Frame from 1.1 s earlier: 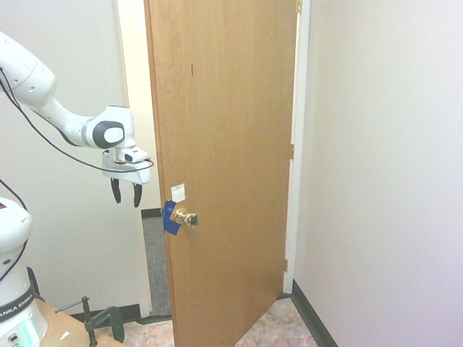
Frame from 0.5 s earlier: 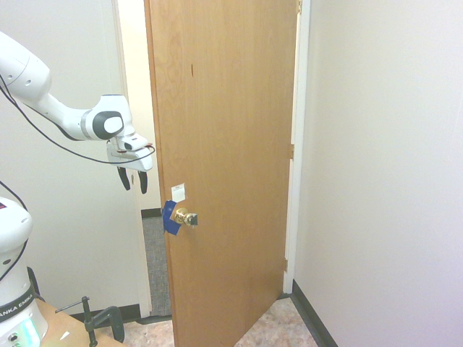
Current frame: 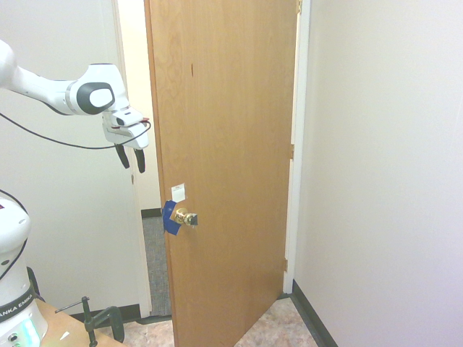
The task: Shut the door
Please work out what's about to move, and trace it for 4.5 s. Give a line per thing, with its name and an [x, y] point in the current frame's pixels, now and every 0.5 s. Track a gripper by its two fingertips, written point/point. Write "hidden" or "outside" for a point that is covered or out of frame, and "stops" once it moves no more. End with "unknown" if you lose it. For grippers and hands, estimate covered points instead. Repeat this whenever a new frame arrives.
wooden door: [224, 163] [224, 163] [224, 163] [222, 161] [215, 158] [210, 154] [210, 153] stops
robot gripper: [127, 168]/[142, 172] [146, 168]/[158, 176] [166, 176]/[176, 186] [180, 182]/[191, 192] [181, 177]/[193, 185] [179, 171]/[192, 178] [165, 165]/[179, 171] [162, 165]/[176, 172] [161, 161]/[175, 166] [160, 158]/[174, 162]

